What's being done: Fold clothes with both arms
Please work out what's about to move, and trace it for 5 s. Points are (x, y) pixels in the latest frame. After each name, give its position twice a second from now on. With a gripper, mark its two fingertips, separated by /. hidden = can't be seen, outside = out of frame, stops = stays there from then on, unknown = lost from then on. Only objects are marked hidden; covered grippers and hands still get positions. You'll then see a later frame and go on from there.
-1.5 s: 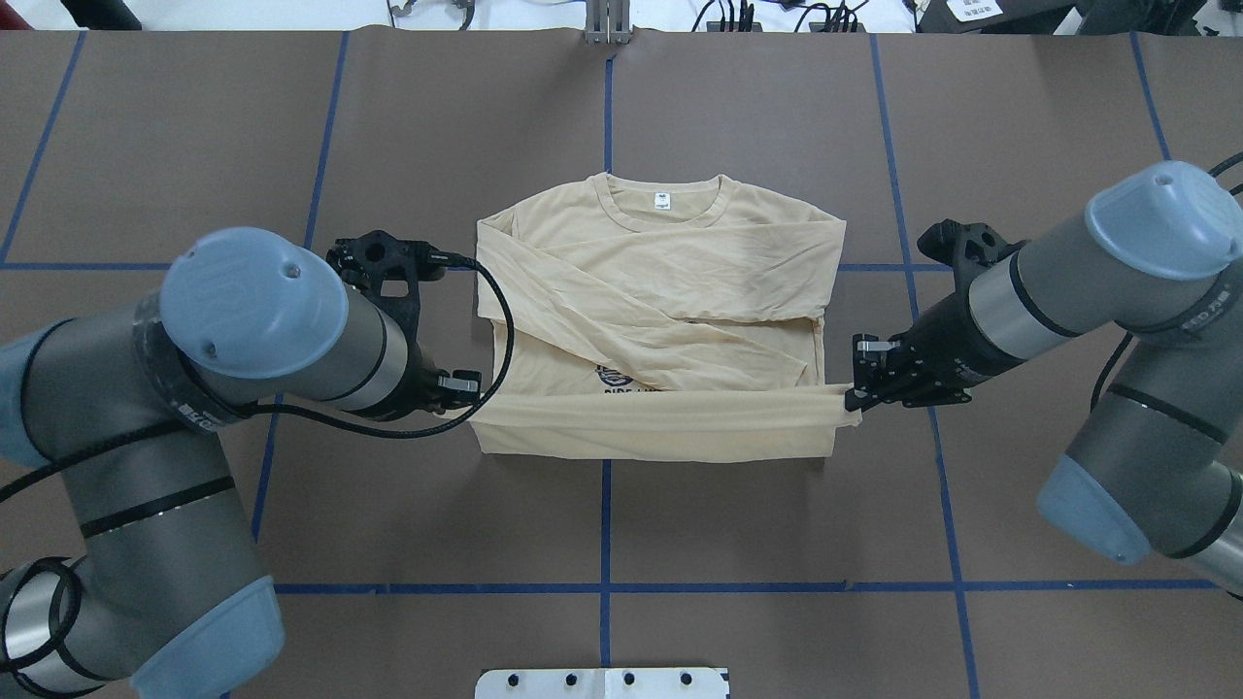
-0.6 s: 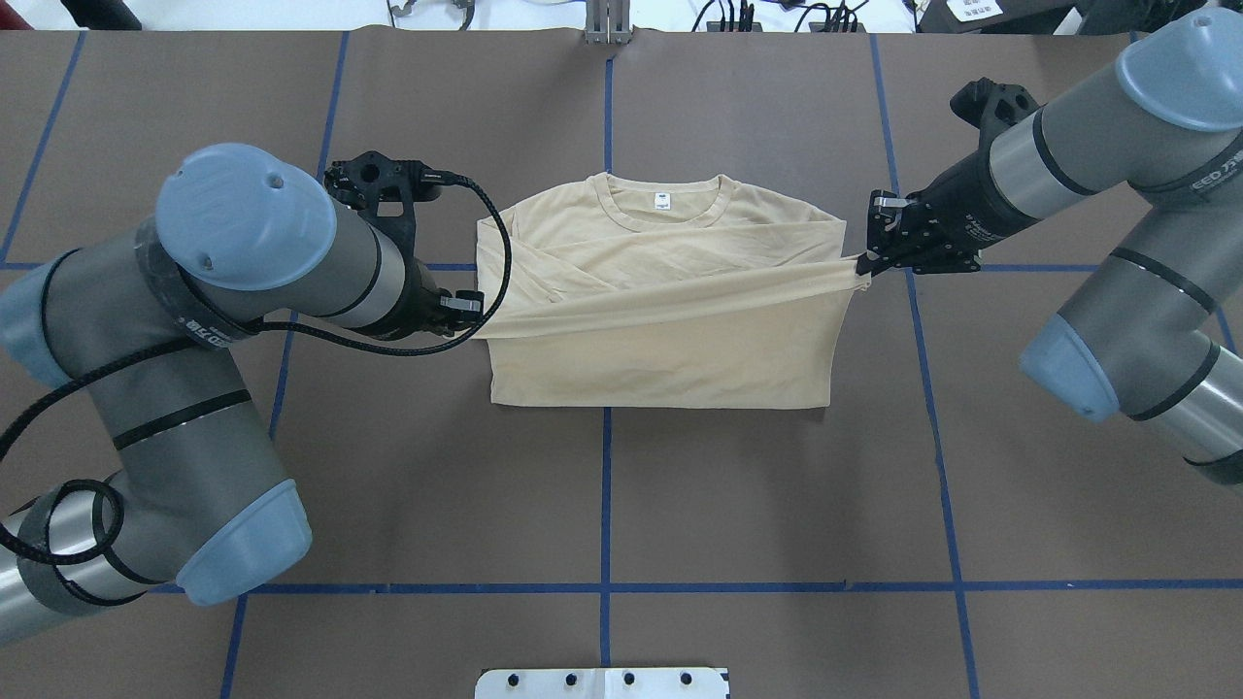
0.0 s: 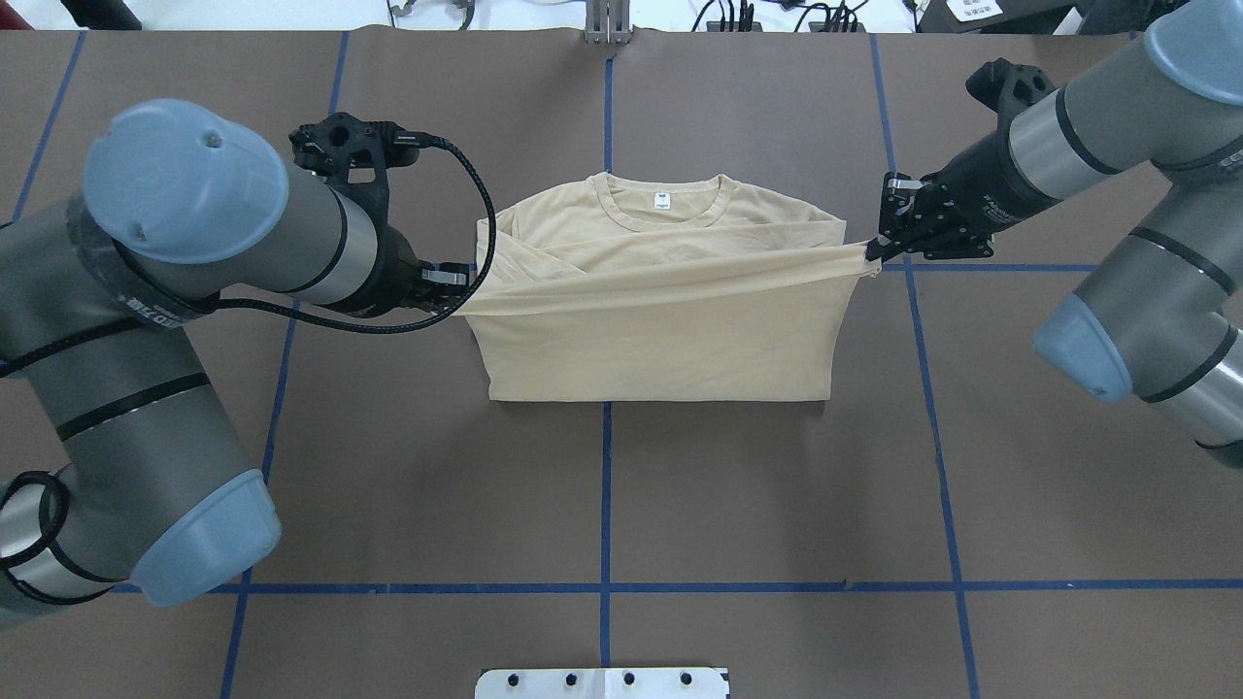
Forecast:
robot's left gripper: (436, 301)/(439, 301) (425, 285)/(428, 285) (445, 243)/(447, 243) (457, 230)/(459, 230) (479, 223)/(480, 223) (486, 210)/(488, 210) (500, 195)/(502, 195) (505, 192)/(507, 192) (499, 195)/(501, 195) (506, 190)/(507, 190) (518, 183)/(520, 183)
robot's right gripper: (869, 255)/(871, 255) (875, 230)/(876, 231) (863, 216)/(865, 217) (846, 195)/(847, 195) (831, 170)/(832, 171) (828, 169)/(830, 170) (813, 187)/(814, 187) (811, 194)/(812, 195) (814, 193)/(816, 194) (812, 189)/(814, 190) (804, 187)/(805, 188)

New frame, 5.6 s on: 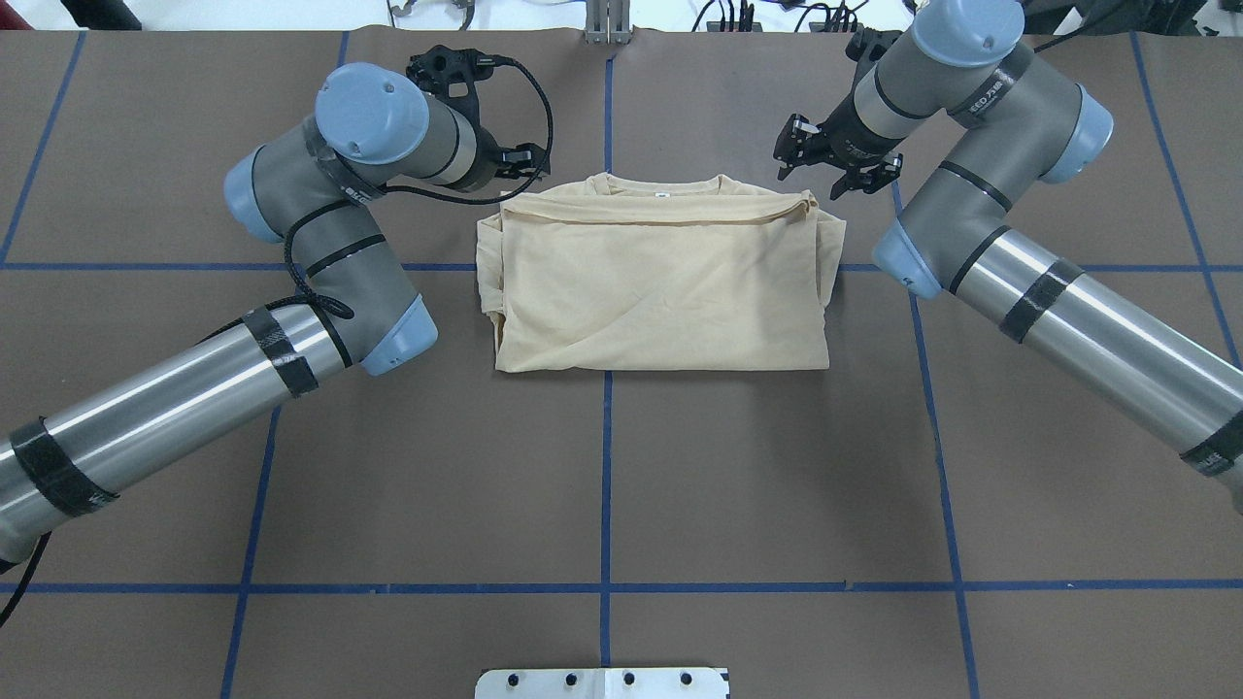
cream long-sleeve shirt: (660, 278) (660, 278) (660, 278) (660, 278) (660, 278) (659, 278) (652, 286) (638, 310) (627, 384) (623, 432) (621, 445)
robot's left gripper: (480, 177)/(534, 173) (442, 170)/(507, 163) (436, 171)/(503, 164) (436, 171)/(503, 164) (437, 172)/(504, 165) (437, 173)/(503, 166) (436, 173)/(502, 166) (435, 172)/(502, 165) (431, 175)/(498, 168) (428, 178)/(495, 171) (424, 185)/(490, 178)
robot's right gripper: (782, 176)/(829, 193) (762, 203)/(824, 229) (774, 299)/(837, 326) (775, 333)/(837, 358) (780, 339)/(842, 364) (795, 351)/(816, 360) (797, 362)/(799, 363) (748, 427)/(750, 428) (654, 536)/(656, 537) (606, 602)/(612, 605) (592, 529)/(644, 553)

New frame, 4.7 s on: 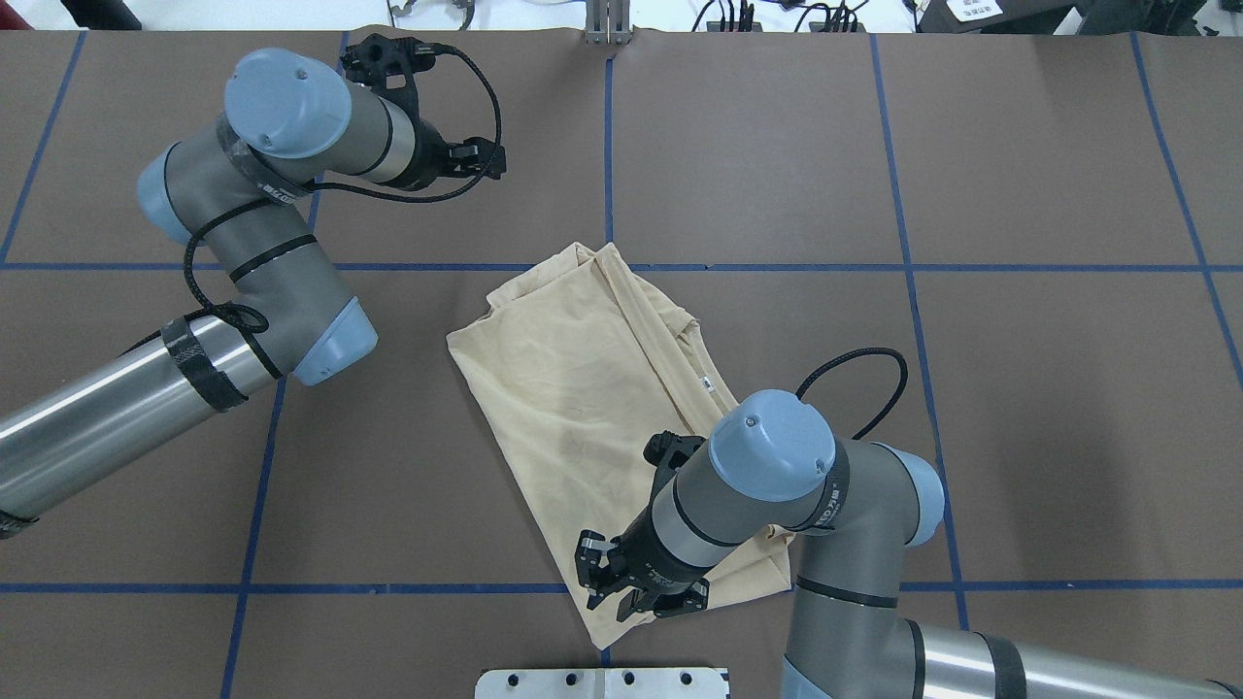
robot's left gripper: (429, 177)/(496, 171) (413, 199)/(480, 192) (423, 275)/(488, 262) (441, 329)/(505, 317) (438, 337)/(501, 326) (437, 334)/(492, 324) (452, 331)/(484, 326) (457, 330)/(483, 326) (469, 327)/(471, 327) (476, 318)/(477, 318) (482, 257)/(482, 257)
robot's right gripper: (595, 599)/(616, 607) (599, 468)/(668, 504) (641, 342)/(706, 382) (650, 318)/(714, 359) (652, 316)/(716, 357) (652, 315)/(716, 356) (652, 313)/(716, 354) (656, 313)/(720, 354) stops

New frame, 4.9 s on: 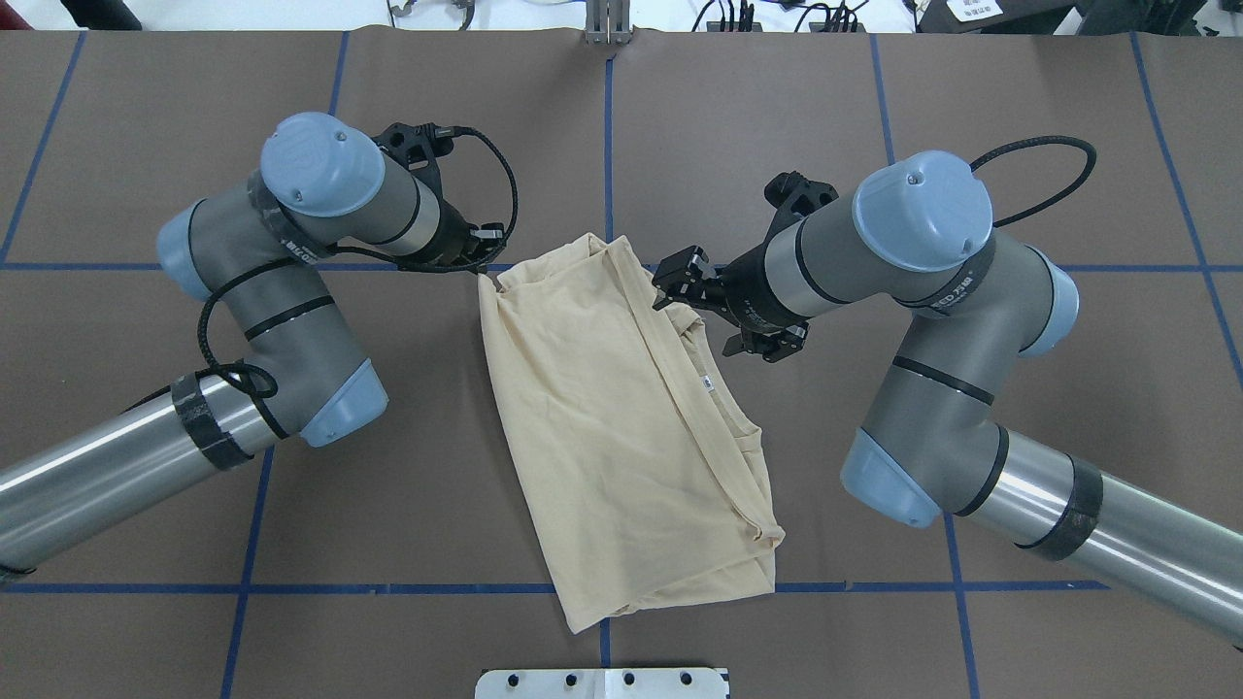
cream long-sleeve shirt: (627, 431) (604, 399) (586, 376) (579, 362) stops
robot's left gripper: (481, 265)/(481, 265) (487, 210)/(488, 210) (487, 184)/(487, 184) (479, 175)/(479, 175) (479, 167)/(481, 167) (450, 152)/(491, 144) (396, 165)/(457, 152) (369, 181)/(429, 168) (362, 187)/(422, 174) stops
robot's right gripper: (659, 304)/(723, 346) (660, 303)/(724, 345) (663, 301)/(726, 342) (665, 301)/(729, 343) (666, 302)/(729, 343) (658, 304)/(724, 340) (632, 327)/(704, 348) (606, 406)/(682, 403) (624, 455)/(698, 441) (630, 469)/(701, 453) (638, 478)/(709, 462)

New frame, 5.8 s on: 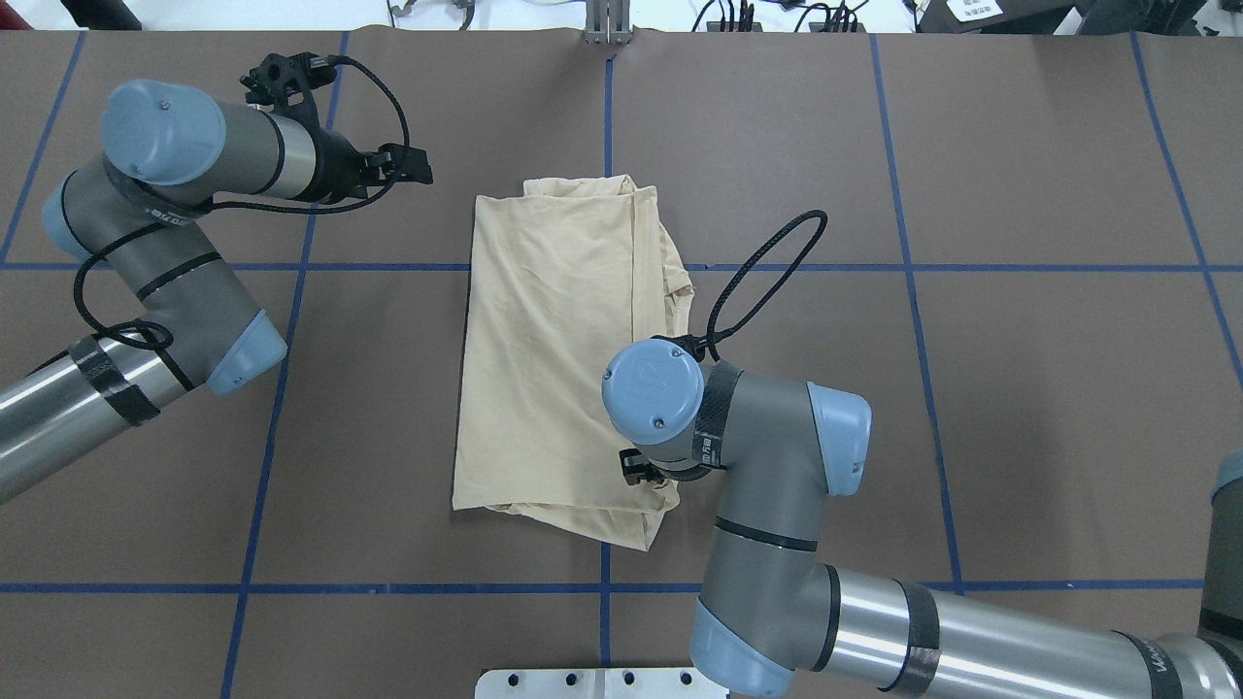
robot's left gripper: (369, 189)/(429, 176) (371, 189)/(431, 175) (373, 188)/(433, 174) (375, 188)/(435, 175) (374, 189)/(434, 176) (375, 189)/(435, 176) (375, 189)/(435, 176) (378, 187)/(438, 174) (379, 187)/(439, 174) (383, 191)/(442, 178) (407, 250)/(465, 227)
robot's right gripper: (663, 476)/(733, 458) (683, 460)/(753, 441) (710, 464)/(782, 445) (695, 418)/(766, 398) (652, 337)/(720, 317) (653, 329)/(717, 307) (660, 329)/(723, 306) (681, 318)/(744, 296) (716, 293)/(780, 273) (718, 262)/(785, 244) (717, 293)/(789, 285)

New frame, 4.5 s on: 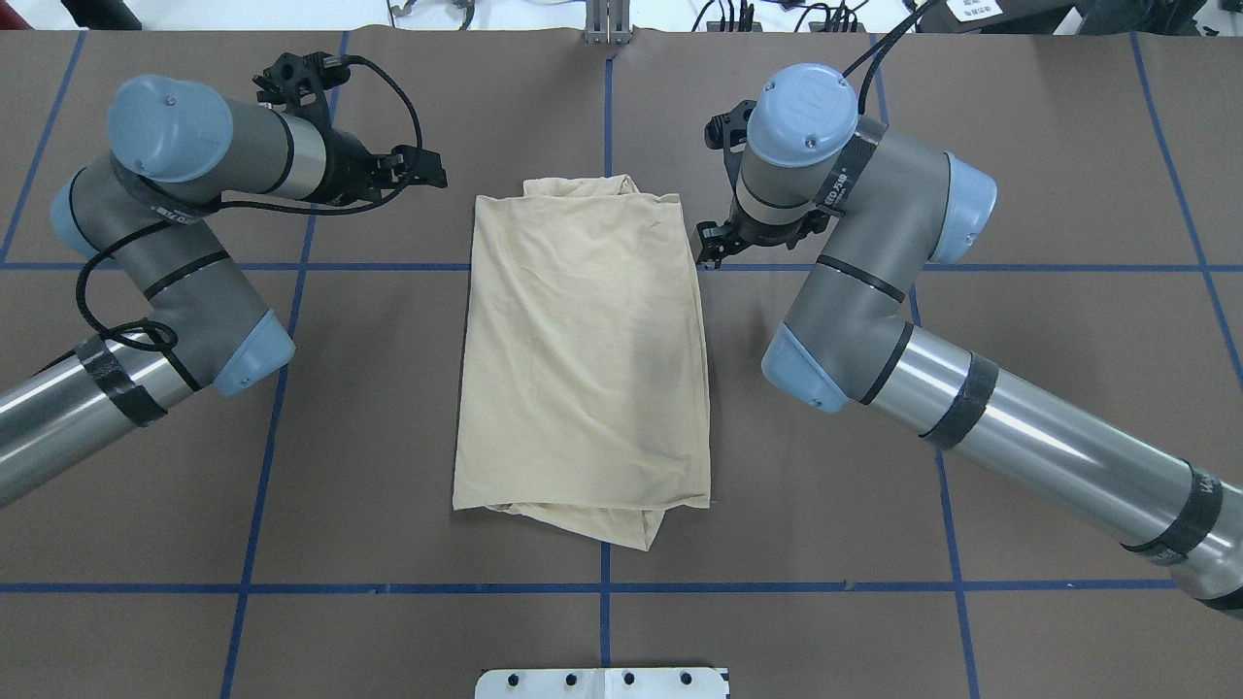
robot's left gripper: (383, 192)/(443, 179) (411, 259)/(469, 234) (449, 401)/(505, 367) (458, 470)/(513, 435) (452, 497)/(509, 463) (450, 504)/(507, 472) (460, 506)/(505, 481) (462, 510)/(505, 486) (475, 505)/(498, 492) (488, 499)/(490, 497) (491, 500)/(493, 499)
robot's right gripper: (718, 263)/(785, 245) (716, 296)/(789, 289) (692, 323)/(769, 329) (688, 333)/(765, 342) (685, 337)/(762, 347) (684, 337)/(761, 347) (682, 337)/(760, 347) (684, 338)/(761, 348) (683, 338)/(761, 348) (684, 344)/(761, 354) (662, 382)/(738, 404)

